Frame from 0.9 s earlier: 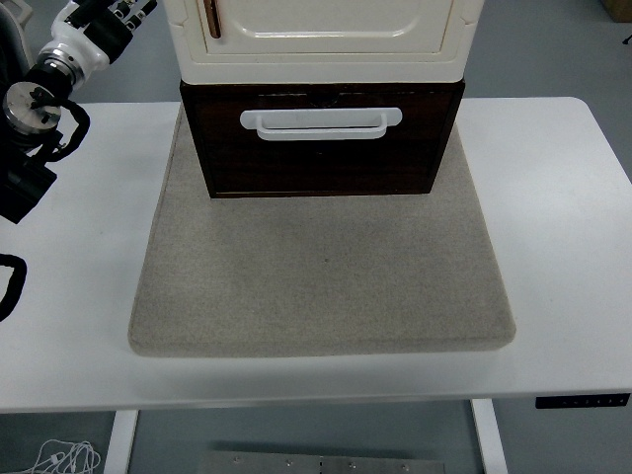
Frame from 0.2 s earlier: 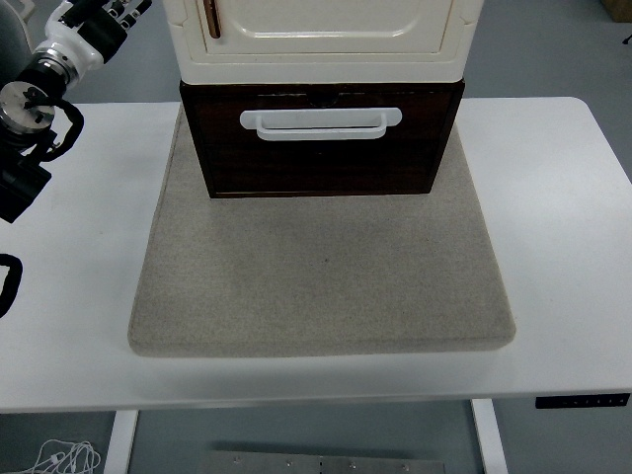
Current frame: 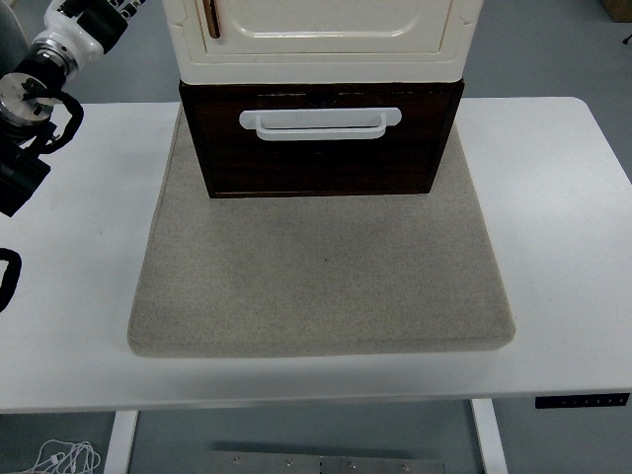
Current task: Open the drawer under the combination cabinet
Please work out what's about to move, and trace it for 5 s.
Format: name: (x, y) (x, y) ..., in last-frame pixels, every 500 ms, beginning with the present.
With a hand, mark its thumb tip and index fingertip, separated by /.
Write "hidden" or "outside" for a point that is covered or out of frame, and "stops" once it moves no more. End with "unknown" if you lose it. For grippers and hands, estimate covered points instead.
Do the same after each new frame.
black and white robot hand: outside outside outside outside outside (334, 194)/(396, 118) (317, 187)/(358, 114) (314, 180)/(352, 107) (308, 179)/(344, 109) (306, 182)/(341, 114) (304, 187)/(337, 118)

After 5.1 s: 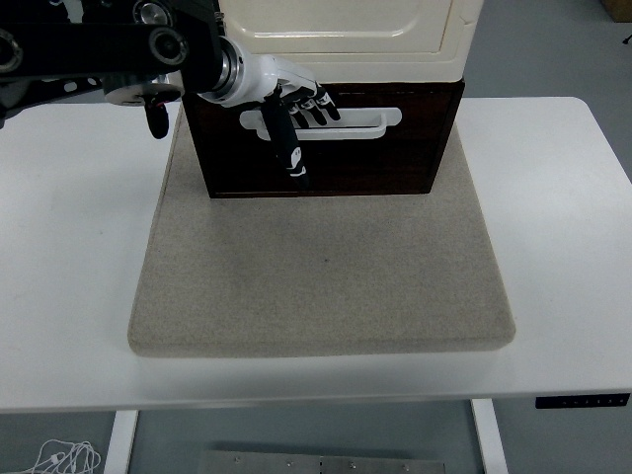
dark wooden drawer with white handle: (322, 120) (324, 125) (325, 132) (326, 138) (327, 142) stops
black and white robot hand: (303, 188)/(337, 118) (316, 201)/(351, 134) (310, 210)/(353, 147) (305, 221)/(357, 162) (303, 230)/(364, 174) (347, 198)/(429, 133) outside outside outside outside (105, 12)/(120, 0)

